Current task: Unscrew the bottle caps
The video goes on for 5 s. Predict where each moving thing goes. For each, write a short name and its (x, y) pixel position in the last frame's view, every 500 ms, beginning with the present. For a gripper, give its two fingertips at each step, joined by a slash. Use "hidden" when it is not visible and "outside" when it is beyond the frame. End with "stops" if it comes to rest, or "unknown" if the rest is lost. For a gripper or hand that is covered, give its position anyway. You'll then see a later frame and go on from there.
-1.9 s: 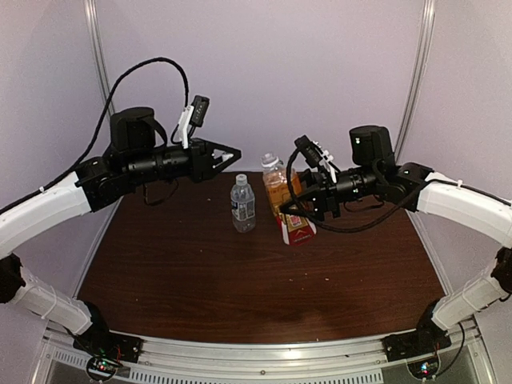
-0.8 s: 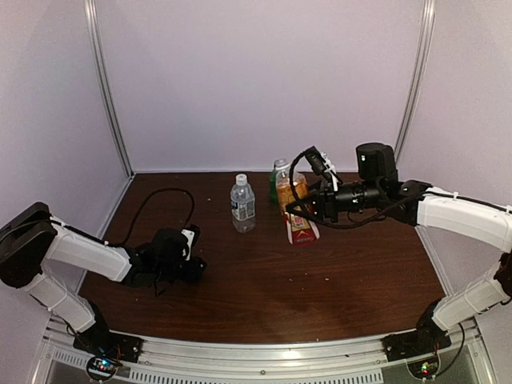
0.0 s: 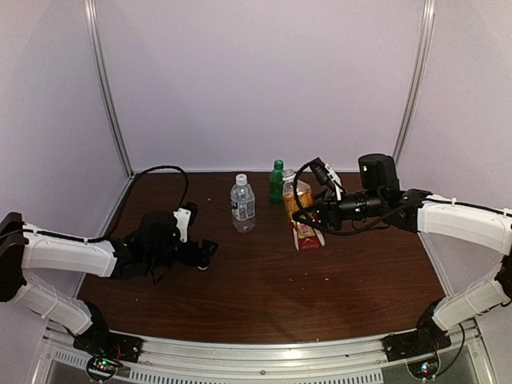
orange drink bottle with red label: (302, 212) (301, 219) (299, 223) (300, 224) (297, 224) (290, 219) (292, 227) (297, 225) stops
robot's left gripper: (190, 236)/(217, 245) (232, 163)/(249, 175) (275, 176)/(283, 184) (292, 187)/(294, 191) (290, 188)/(293, 191) (287, 186)/(293, 191) (295, 199)/(300, 204) (302, 198)/(307, 204) (303, 195)/(310, 203) (300, 195)/(310, 210) (273, 160)/(290, 175)
robot's right gripper: (294, 217)/(299, 208) (294, 225)/(295, 215) (293, 231)/(291, 219) (293, 232)/(291, 220) (293, 232)/(297, 213) (309, 207)/(327, 192) (320, 193)/(345, 187) (324, 192)/(351, 187) (326, 192)/(353, 185) (326, 194)/(353, 188) (325, 196)/(352, 188)

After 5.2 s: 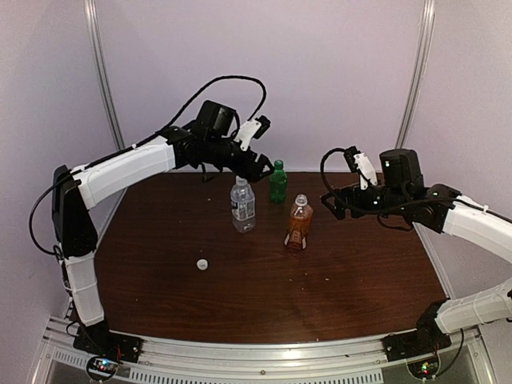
clear water bottle: (243, 205) (243, 205) (243, 205) (242, 205) (253, 207) (267, 210) (270, 219) (269, 219) (268, 221) (270, 222) (269, 226)
white bottle cap: (242, 178) hidden (242, 178) (239, 177) (242, 173) (248, 170) (249, 177) stops
robot's left gripper: (253, 158)/(273, 171) (237, 173)/(255, 182) (241, 181)/(250, 185) (239, 179)/(247, 183) (239, 167)/(244, 171) (255, 171)/(258, 176) (256, 180)/(259, 184) (255, 180)/(257, 185) (254, 182)/(256, 186) (242, 170)/(247, 188) (243, 160)/(241, 178)
robot's right gripper: (322, 200)/(348, 191) (319, 203)/(345, 194) (318, 204)/(343, 195) (315, 202)/(339, 193) (293, 205)/(308, 189) (275, 220)/(283, 196) (266, 230)/(273, 205) (261, 232)/(267, 206) (260, 230)/(263, 211) (263, 231)/(264, 214) (262, 236)/(259, 221)

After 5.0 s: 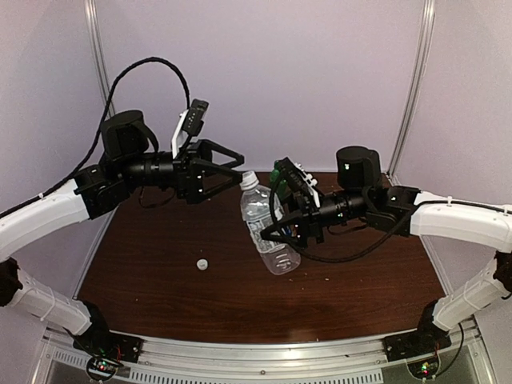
clear water bottle: (269, 226) (268, 232) (268, 233) (267, 229) (268, 227) (268, 226) (270, 239) (272, 248) (272, 247) (271, 237) (270, 228)
white bottle cap: (248, 179) (247, 184) (248, 185) (248, 181) (247, 181) (245, 183) (246, 197) (249, 202) (249, 201) (246, 193) (244, 185)
robot's left gripper: (243, 160)/(241, 178) (251, 170)/(244, 181) (254, 177)/(248, 184) (254, 175)/(250, 181) (249, 167)/(255, 167) (251, 167)/(261, 170) (249, 167)/(247, 190) (261, 190)/(253, 209) (260, 189)/(252, 204) (260, 193)/(254, 204) (250, 175)/(255, 179)
robot's right gripper: (262, 236)/(259, 221) (263, 243)/(257, 227) (263, 243)/(256, 228) (261, 239)/(256, 224) (260, 220)/(266, 206) (260, 228)/(264, 213) (265, 250)/(259, 235) (269, 258)/(259, 245) (269, 257)/(259, 243) (269, 256)/(259, 243) (261, 233)/(263, 220)

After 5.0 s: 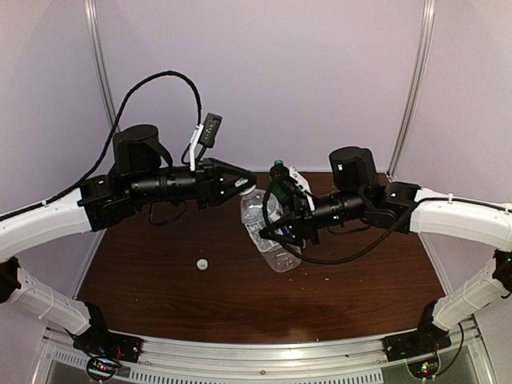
clear water bottle: (270, 228) (271, 225) (271, 237) (271, 240) (271, 240) (271, 238) (267, 216) (269, 214) (271, 236) (272, 243) (271, 242)
white bottle cap: (244, 185) (245, 185) (248, 194) (250, 194) (252, 191) (253, 188) (248, 171) (247, 172) (248, 193) stops
robot's left gripper: (250, 175)/(255, 179) (248, 177)/(259, 180) (244, 167)/(241, 188) (262, 180)/(248, 202) (262, 178)/(248, 195) (261, 183)/(254, 190) (251, 166)/(256, 168) (248, 163)/(261, 168) (237, 157)/(239, 185) (253, 174)/(241, 199) (256, 185)/(244, 201)
robot's right gripper: (261, 233)/(263, 220) (262, 230)/(266, 217) (266, 248)/(261, 233) (270, 248)/(260, 234) (269, 249)/(258, 236) (268, 249)/(258, 236) (260, 221)/(262, 208) (260, 218)/(264, 206) (266, 250)/(260, 233) (271, 257)/(259, 241) (270, 255)/(258, 240)

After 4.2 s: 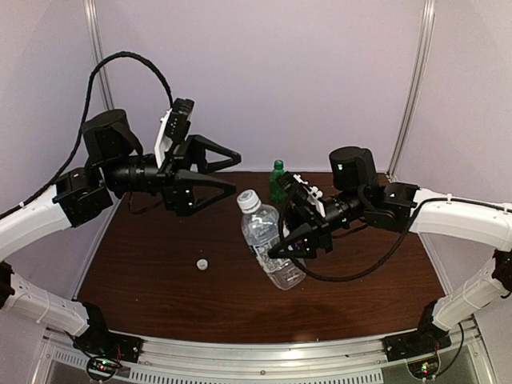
clear water bottle: (272, 243) (271, 243) (271, 242) (270, 236) (270, 219) (270, 214) (269, 227) (272, 240) (272, 242) (272, 239) (273, 227)
white bottle cap: (249, 200) (249, 198) (249, 196) (249, 189) (249, 174) (247, 170) (247, 183) (248, 194) (247, 196) (244, 192) (232, 175)
robot's left gripper: (240, 158)/(235, 188) (257, 181)/(245, 202) (256, 186)/(245, 201) (256, 181)/(251, 190) (249, 161)/(255, 163) (247, 161)/(261, 169) (239, 160)/(243, 183) (256, 174)/(241, 201) (260, 181)/(243, 202) (258, 187)/(246, 201) (256, 182)/(250, 190)
robot's right gripper: (269, 254)/(260, 238) (271, 256)/(259, 240) (270, 254)/(258, 239) (265, 247)/(257, 231) (261, 216)/(266, 202) (260, 217)/(267, 202) (263, 241)/(260, 220) (271, 255)/(258, 235) (270, 255)/(258, 237) (270, 255)/(258, 237) (267, 249)/(259, 231)

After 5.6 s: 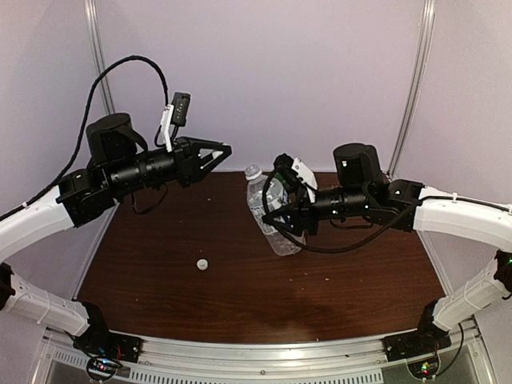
clear water bottle: (274, 212) (284, 209) (290, 207) (292, 209) (296, 217) (296, 228) (289, 240) (285, 245) (285, 246) (284, 245) (267, 229)
white bottle cap: (218, 154) (219, 211) (222, 251) hidden hidden (216, 257) stops
robot's left gripper: (224, 147)/(229, 149) (210, 219)/(218, 223) (217, 250)/(225, 254) (213, 251)/(220, 255) (207, 246)/(227, 256) (216, 207)/(236, 222) (247, 188)/(252, 208) (267, 202)/(269, 216) (272, 209)/(272, 217) (272, 208)/(273, 215) (256, 197)/(261, 204)
robot's right gripper: (264, 219)/(270, 204) (278, 206)/(287, 191) (280, 212)/(289, 199) (281, 216)/(291, 203) (284, 220)/(293, 206) (288, 237)/(296, 221) (281, 253)/(284, 236) (278, 254)/(280, 236) (278, 255)/(279, 237) (277, 254)/(282, 231) (287, 243)/(302, 217)

